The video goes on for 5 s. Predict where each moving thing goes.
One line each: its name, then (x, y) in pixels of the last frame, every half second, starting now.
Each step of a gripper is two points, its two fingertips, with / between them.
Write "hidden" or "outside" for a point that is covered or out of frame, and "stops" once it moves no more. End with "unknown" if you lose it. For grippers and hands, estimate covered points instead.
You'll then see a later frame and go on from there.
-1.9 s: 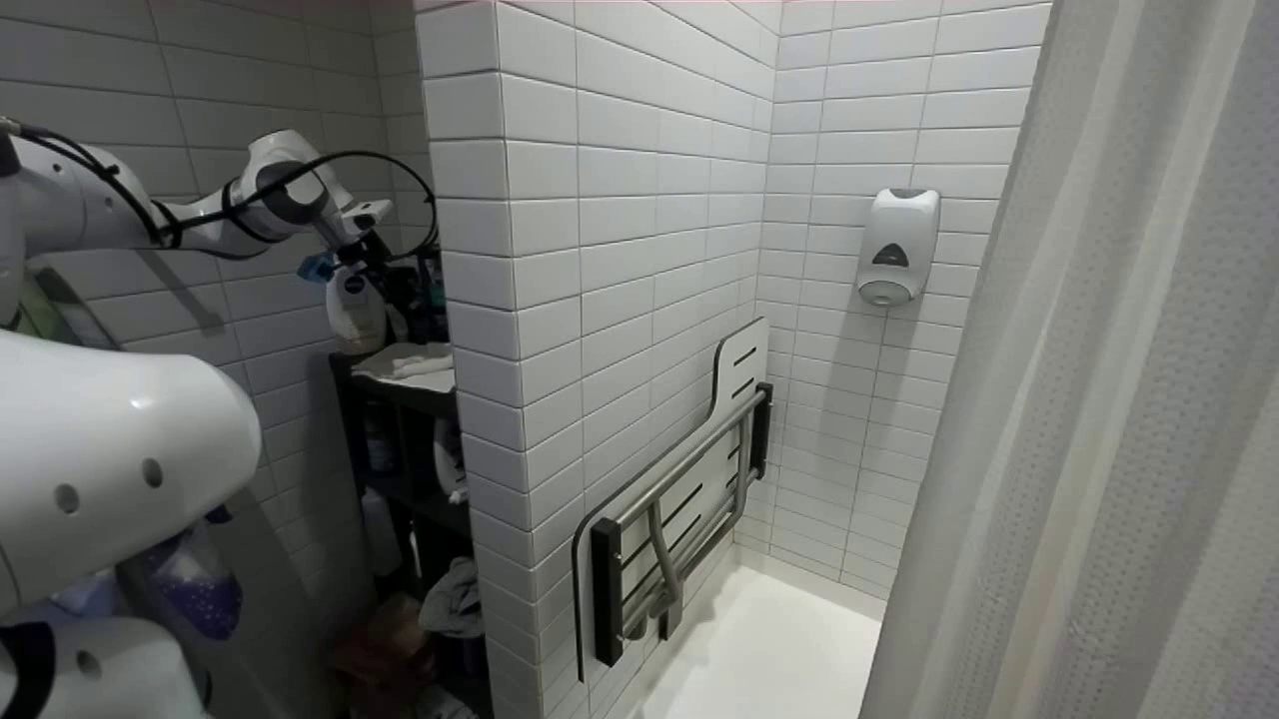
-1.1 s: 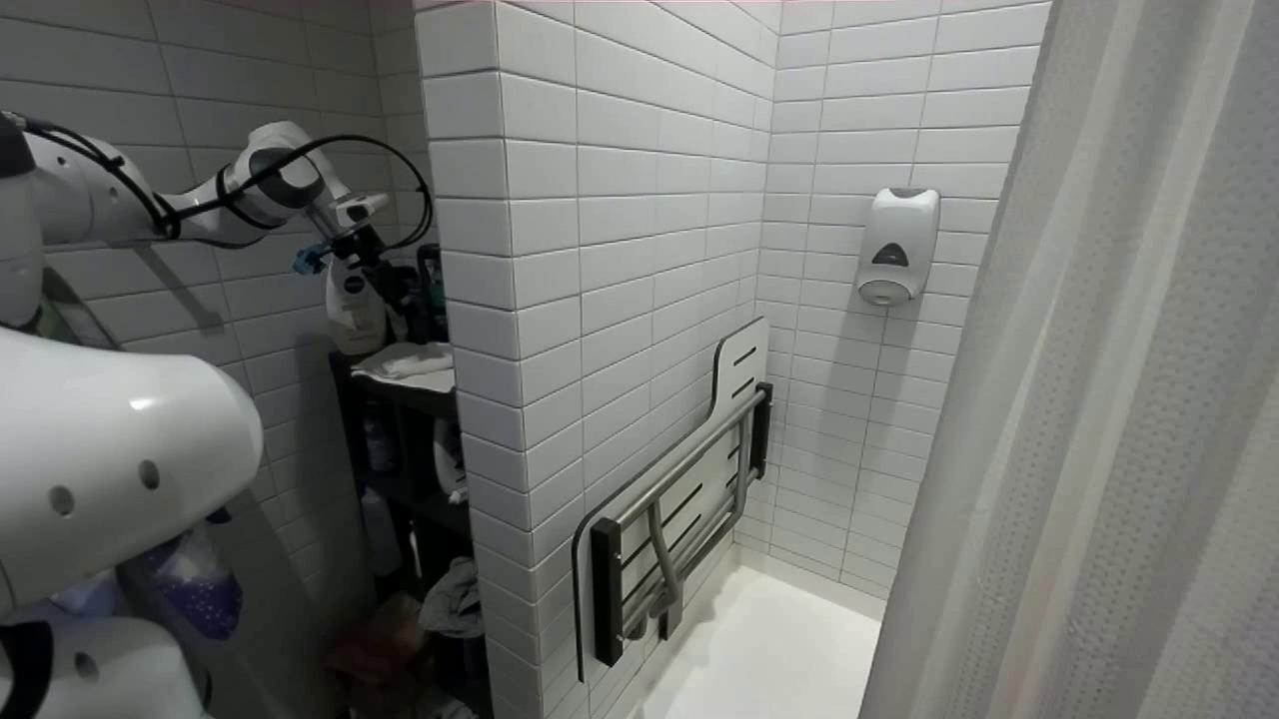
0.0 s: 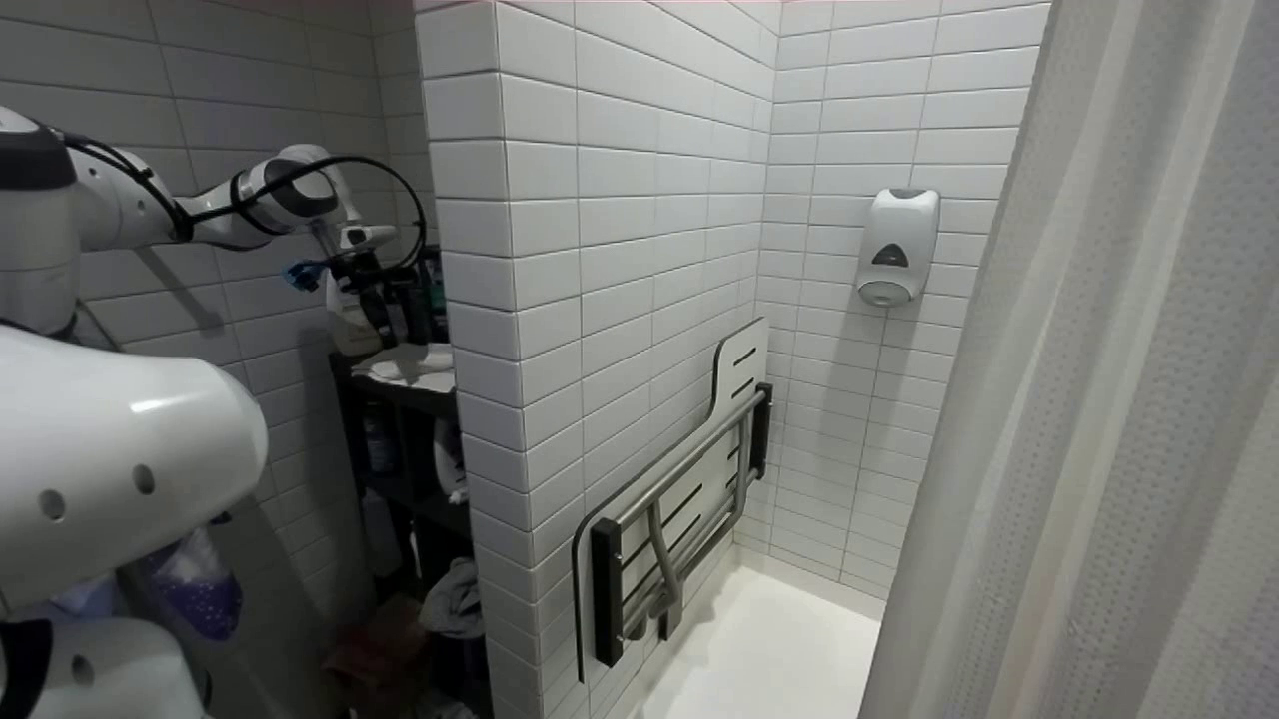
gripper: (391, 347)/(391, 347) (367, 353)/(381, 342) (373, 352)/(395, 336) (408, 353)/(428, 335) (423, 347)/(442, 328) (431, 351)/(447, 336) (440, 353)/(444, 349) stops

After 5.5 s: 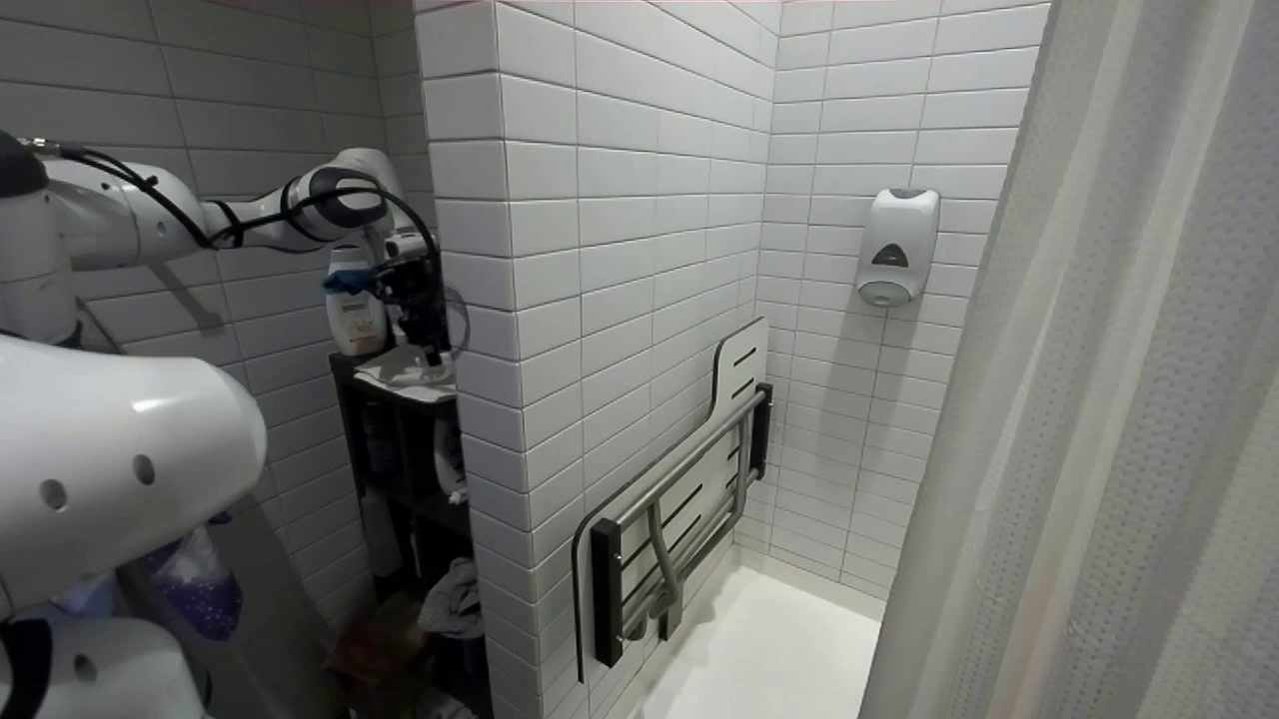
gripper: (435, 364)/(436, 364) (429, 373)/(430, 372) (422, 374)/(431, 370) (414, 366)/(431, 359) (415, 355)/(431, 348) (408, 347)/(419, 341) (394, 351)/(395, 347) (388, 364)/(378, 361) (389, 371)/(368, 374) (390, 376)/(362, 382) (394, 391)/(362, 396)

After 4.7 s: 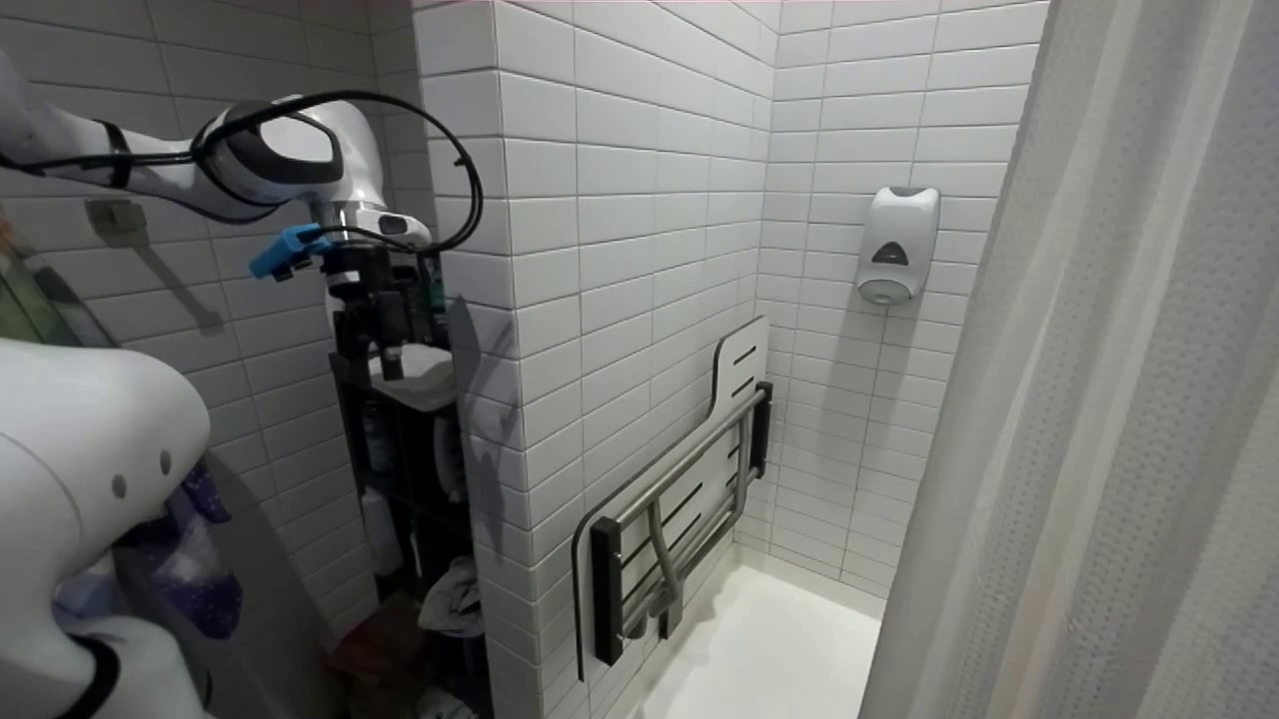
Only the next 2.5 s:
gripper: (393, 381)/(363, 388) (396, 402)/(365, 404) (401, 427)/(379, 420) (420, 454)/(414, 436) (441, 477)/(444, 455) (438, 481)/(442, 459)

